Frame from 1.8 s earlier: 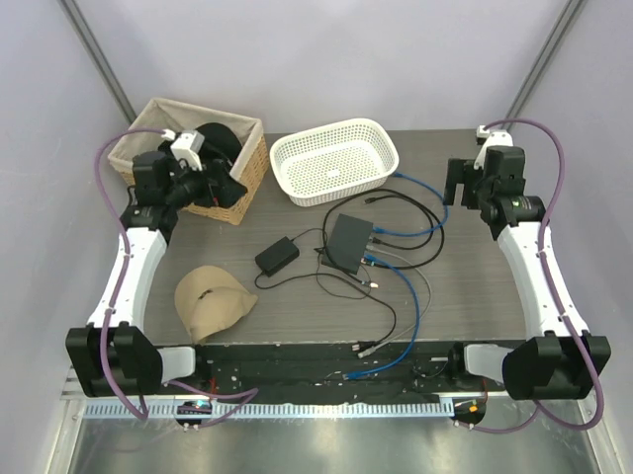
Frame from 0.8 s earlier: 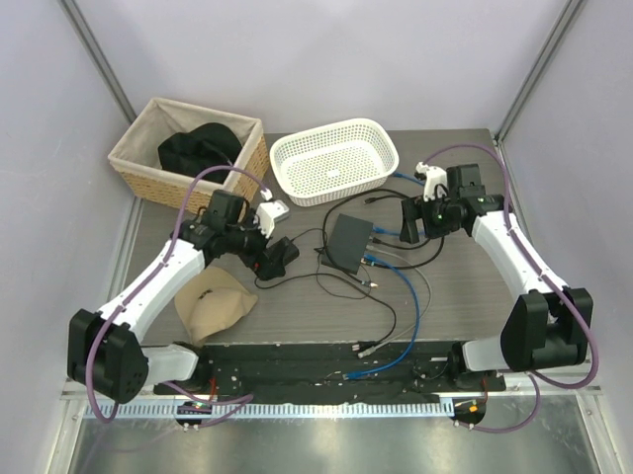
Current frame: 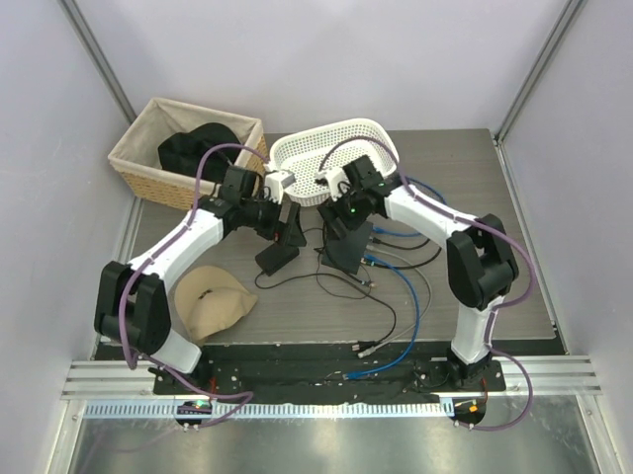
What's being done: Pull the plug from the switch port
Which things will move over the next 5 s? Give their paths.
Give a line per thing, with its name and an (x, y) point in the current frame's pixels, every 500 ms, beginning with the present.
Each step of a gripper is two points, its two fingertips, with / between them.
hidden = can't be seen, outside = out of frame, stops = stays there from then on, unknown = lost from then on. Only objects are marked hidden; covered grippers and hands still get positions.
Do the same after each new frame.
black network switch: (347, 243) (347, 243) (347, 243) (350, 244) (351, 245) (351, 245) (351, 245) (351, 245) (347, 249) (342, 257) (339, 260)
blue ethernet cable: (415, 322) (415, 322) (415, 322) (418, 321) (428, 313) (462, 282) (465, 274) (462, 273) (459, 272) (456, 272) (455, 274)
long black cable: (381, 229) (381, 229) (381, 229) (388, 228) (403, 231) (418, 233) (413, 234) (407, 233) (403, 232) (399, 231) (398, 231)
robot's left gripper: (285, 232)/(305, 241) (267, 238)/(290, 249) (264, 239)/(288, 250) (265, 237)/(288, 248) (267, 236)/(291, 247) (268, 240)/(291, 251) (282, 231)/(304, 237) (290, 233)/(311, 234) (273, 230)/(295, 235) (264, 244)/(286, 252) (246, 307)/(246, 325)
robot's right gripper: (332, 235)/(347, 222) (318, 234)/(332, 223) (323, 234)/(329, 230) (331, 236)/(331, 236) (374, 223)/(374, 223) (405, 232)/(405, 232) (382, 221)/(399, 202) (355, 223)/(370, 211) (337, 234)/(346, 218) (322, 248)/(327, 231) (330, 213)/(342, 195)

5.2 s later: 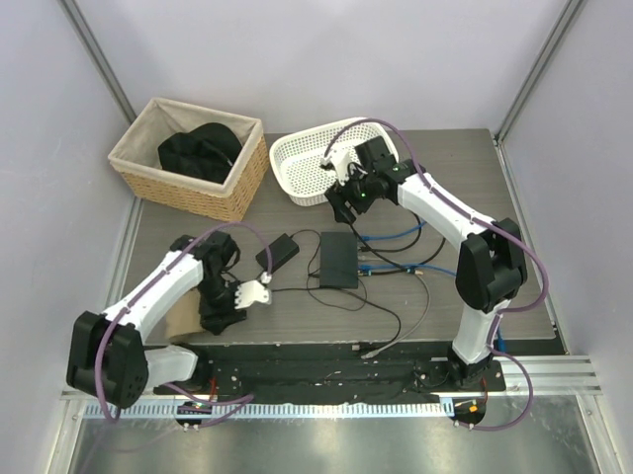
tan baseball cap: (197, 301) (159, 286) stops
robot's left gripper: (220, 318)/(219, 333) (255, 252)/(267, 268) (301, 247)/(313, 248) (311, 255)/(317, 258) (314, 270)/(318, 273) (315, 274)/(318, 277) (316, 277)/(318, 279) (319, 281)/(320, 281) (321, 282)/(322, 282) stops
robot's right gripper: (337, 219)/(350, 202) (348, 255)/(356, 245) (342, 274)/(348, 266) (346, 264)/(352, 257) (355, 255)/(363, 249) (359, 250)/(367, 244) (358, 256)/(365, 251) (350, 265)/(350, 265) (348, 269)/(348, 269) stops

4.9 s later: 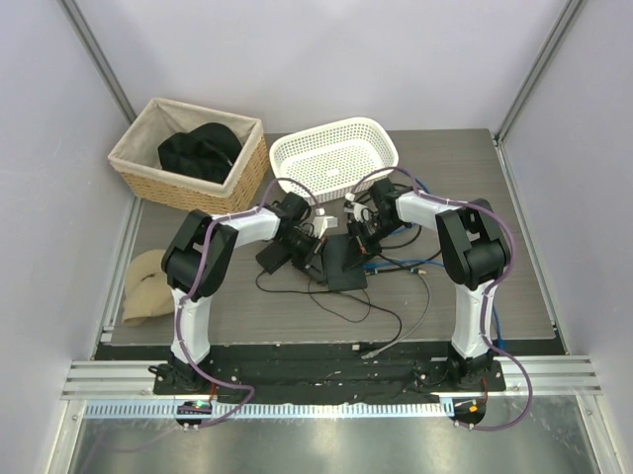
robot's left gripper: (325, 281)/(325, 282) (324, 281)/(325, 281) (327, 284)/(327, 284) (327, 286)/(327, 286) (310, 299)/(311, 299) (288, 221)/(288, 222) (208, 196)/(213, 203) (322, 221)/(323, 251) (376, 277)/(366, 299) (388, 300)/(382, 313) (381, 297)/(381, 298)
robot's right gripper: (346, 269)/(346, 269) (346, 269)/(346, 269) (347, 270)/(347, 270) (349, 274)/(349, 274) (349, 273)/(349, 273) (361, 235)/(369, 231) (363, 209)/(376, 203) (396, 190)/(413, 187) (434, 173)/(453, 174) (440, 180)/(459, 183) (436, 182)/(454, 186)

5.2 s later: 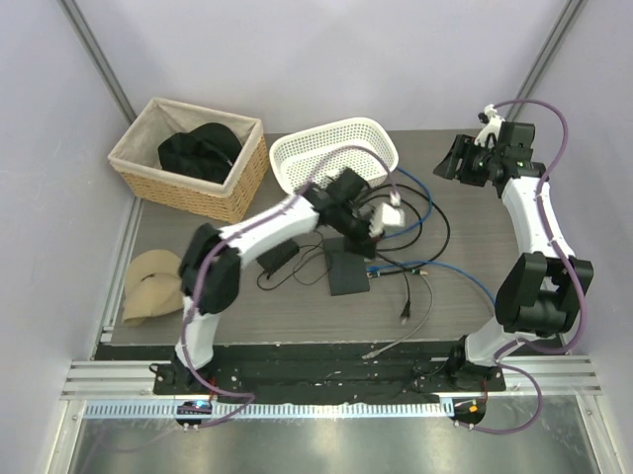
blue ethernet cable: (469, 276) (469, 276) (467, 275) (462, 271) (461, 271) (464, 272) (465, 273) (463, 271) (462, 261) (461, 242) (462, 250)
robot's left gripper: (375, 256)/(375, 256) (271, 220)/(271, 220) (265, 193)/(283, 208) (286, 198)/(304, 207) (294, 202)/(311, 211) (322, 226)/(332, 236) (331, 249)/(333, 250) stops
robot's right gripper: (436, 171)/(454, 175) (431, 167)/(448, 171) (398, 189)/(415, 185) (370, 253)/(380, 243) (382, 236)/(382, 236) (393, 226)/(401, 219) (375, 252)/(385, 240) (373, 254)/(378, 249) (387, 227)/(387, 226) (377, 206)/(377, 204) (383, 258)/(384, 258)

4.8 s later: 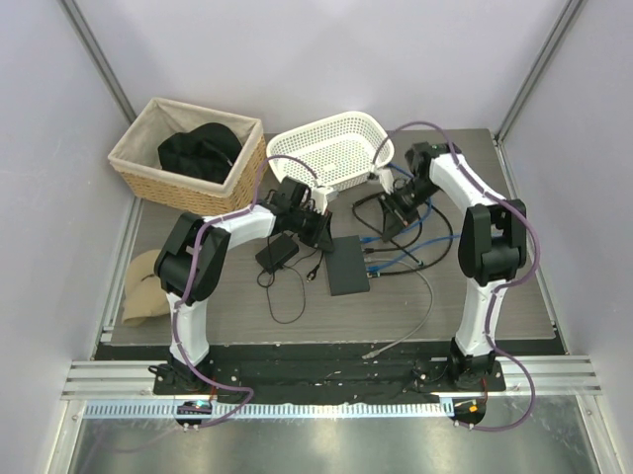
black network switch: (346, 266) (346, 266) (346, 266) (346, 266) (346, 266) (346, 266) (346, 266) (346, 266) (341, 262) (330, 259) (329, 259)
blue ethernet cable: (462, 237) (463, 266) (464, 273) (466, 274) (465, 274) (463, 273) (462, 272) (462, 272) (456, 277) (443, 293) (440, 294)
blue ethernet cable: (416, 205) (416, 205) (416, 205) (416, 205) (416, 205) (416, 205) (416, 205) (416, 205) (419, 214) (424, 234) (424, 236)
grey ethernet cable: (430, 302) (430, 302) (430, 302) (430, 302) (430, 302) (430, 302) (430, 302) (430, 302) (427, 305) (415, 316) (414, 316)
long black cable: (404, 233) (399, 231) (410, 225) (422, 225) (422, 228) (419, 230) (417, 232) (416, 232) (417, 236) (417, 250) (419, 252)
short black cable: (400, 223) (400, 223) (400, 223) (400, 223) (400, 223) (400, 223) (400, 223) (400, 223) (400, 227) (401, 240) (401, 240)
robot's left gripper: (331, 247)/(334, 248) (332, 248)/(334, 249) (331, 248)/(334, 250) (330, 249)/(333, 251) (329, 249)/(332, 251) (329, 250)/(332, 252) (324, 260)/(327, 266) (350, 288)/(349, 297) (333, 271)/(333, 280) (311, 250)/(314, 262) (324, 256)/(324, 256)
robot's right gripper: (384, 239)/(384, 239) (377, 243)/(377, 243) (409, 213)/(409, 211) (439, 228)/(441, 216) (404, 197)/(414, 180) (393, 224)/(402, 213) (359, 234)/(363, 229) (351, 227)/(357, 224) (352, 233)/(358, 231) (353, 240)/(360, 240) (357, 246)/(365, 248)

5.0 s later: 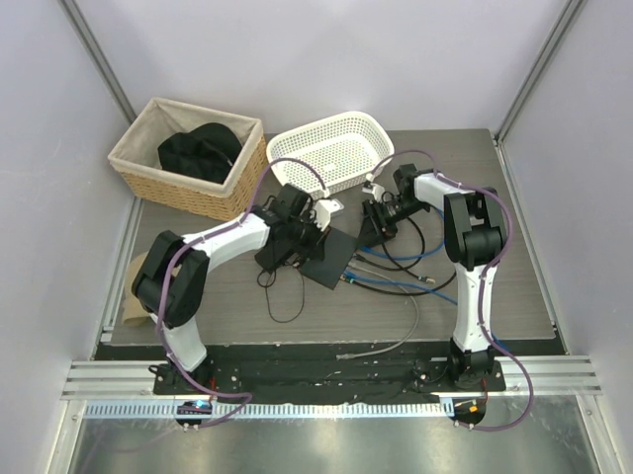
blue ethernet cable: (440, 294) (437, 297) (432, 305) (427, 312) (425, 314) (421, 318) (418, 322) stops

